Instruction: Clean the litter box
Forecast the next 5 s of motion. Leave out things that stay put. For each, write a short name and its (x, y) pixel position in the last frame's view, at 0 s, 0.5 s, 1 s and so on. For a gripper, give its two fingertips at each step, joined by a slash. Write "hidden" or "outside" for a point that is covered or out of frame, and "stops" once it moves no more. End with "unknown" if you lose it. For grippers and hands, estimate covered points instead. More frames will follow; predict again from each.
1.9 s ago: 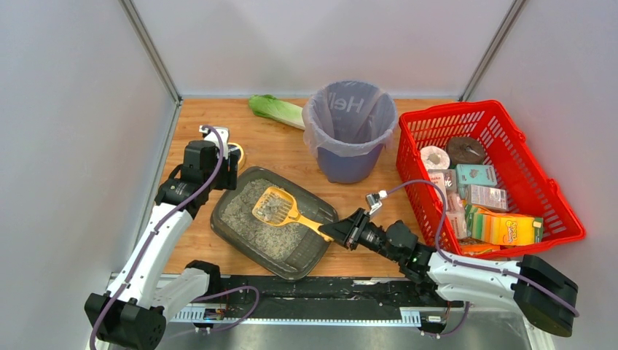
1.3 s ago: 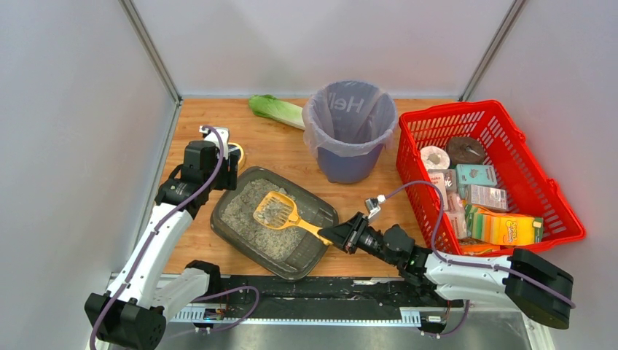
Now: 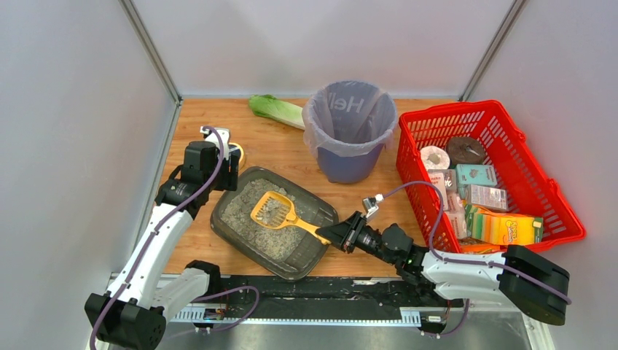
yellow slotted litter scoop: (282, 216) (284, 210) (285, 210) (286, 211) (288, 201) (291, 166) (326, 116) (350, 119) (353, 127) (363, 127) (360, 120)
robot's right gripper: (316, 230)/(317, 232) (316, 227)/(317, 228) (319, 226)/(319, 227) (317, 229)/(317, 230) (324, 221)/(324, 222) (326, 190)/(326, 191) (355, 141)/(355, 143) (388, 138)/(389, 140) (376, 147)/(379, 147) (381, 148)/(385, 147) (370, 156)/(374, 152)

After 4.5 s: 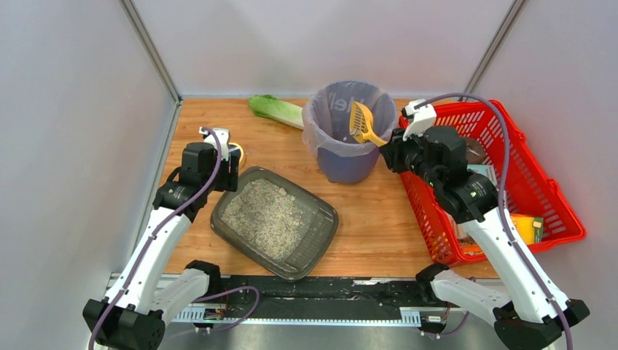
yellow slotted litter scoop: (364, 127) (360, 119) (347, 119) (302, 153) (296, 200) (292, 215) (298, 214) (297, 211) (288, 208) (277, 204) (272, 202)
robot's left gripper: (216, 173)/(237, 176) (216, 173)/(237, 176) (216, 173)/(237, 176) (215, 174)/(237, 177) (215, 177)/(237, 180) (220, 184)/(240, 188) (223, 188)/(242, 192) (225, 190)/(239, 193) (225, 190)/(237, 193) (226, 190)/(237, 193) (226, 190)/(244, 195)
robot's right gripper: (382, 148)/(386, 146) (369, 157)/(373, 153) (377, 151)/(382, 148) (333, 179)/(336, 176) (324, 209)/(327, 208) (315, 218)/(318, 218) (319, 216)/(322, 218) (313, 215)/(316, 217) (304, 214)/(306, 217) (293, 214)/(296, 216) (289, 216)/(292, 217)

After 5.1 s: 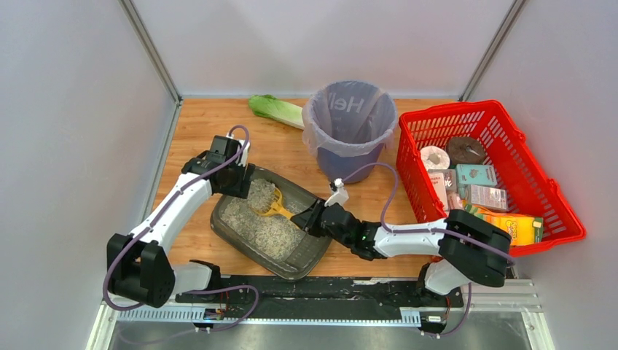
yellow slotted litter scoop: (272, 203) (282, 215) (286, 216) (284, 218) (284, 218) (281, 218) (281, 218) (282, 217) (281, 216) (283, 216) (287, 222)
robot's right gripper: (292, 219)/(295, 220) (302, 227)/(305, 228) (314, 231)/(316, 231) (317, 235)/(318, 235) (316, 233)/(317, 233) (315, 233)/(316, 233) (314, 233)/(315, 234) (315, 233)/(316, 234) (313, 231)/(314, 232) (314, 230)/(315, 231) (318, 235)/(320, 236)

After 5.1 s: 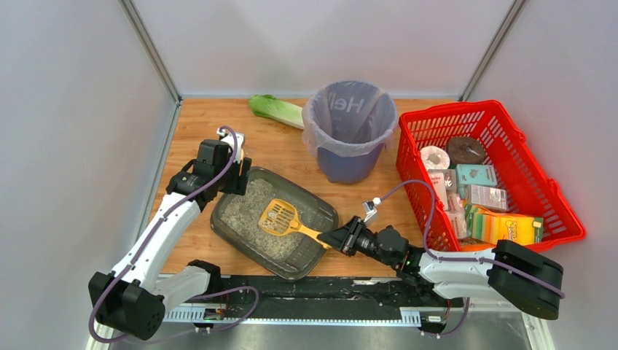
yellow slotted litter scoop: (288, 222) (285, 220) (286, 219) (297, 209) (299, 202) (295, 182) (296, 149) (349, 109) (358, 109) (364, 109) (366, 109)
robot's right gripper: (318, 236)/(319, 237) (317, 235)/(318, 236) (317, 234)/(317, 235) (332, 228)/(332, 229) (334, 220)/(334, 221) (329, 201)/(330, 203) (331, 171)/(331, 173) (374, 139)/(375, 141) (385, 134)/(389, 134) (375, 150)/(379, 148) (381, 145)/(385, 143)

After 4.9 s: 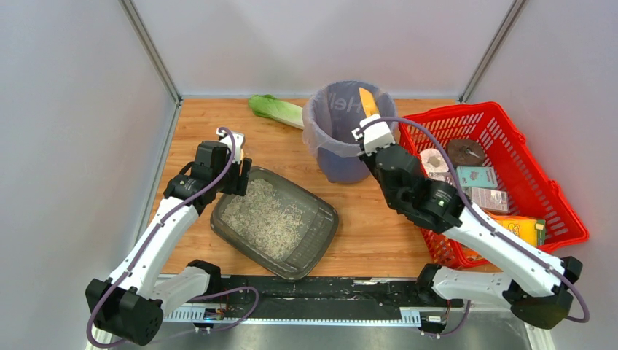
yellow slotted litter scoop: (370, 108) (337, 115) (285, 173) (276, 214) (277, 218) (264, 215) (257, 214) (263, 215) (272, 214) (278, 213) (283, 219)
robot's left gripper: (226, 178)/(246, 183) (226, 178)/(248, 183) (211, 186)/(233, 187) (216, 196)/(236, 198) (215, 198)/(234, 201) (219, 200)/(228, 201) (219, 200)/(228, 201) (220, 199)/(229, 200) (217, 197)/(231, 199) (213, 193)/(231, 196) (210, 193)/(230, 195)
robot's right gripper: (377, 145)/(382, 143) (398, 143)/(402, 141) (315, 186)/(318, 184) (297, 213)/(300, 213) (297, 215)/(300, 217) (282, 216)/(285, 217) (277, 220)/(279, 221) (285, 223)/(287, 224) (296, 224)/(298, 225) (305, 225)/(307, 226) (312, 231)/(313, 233)

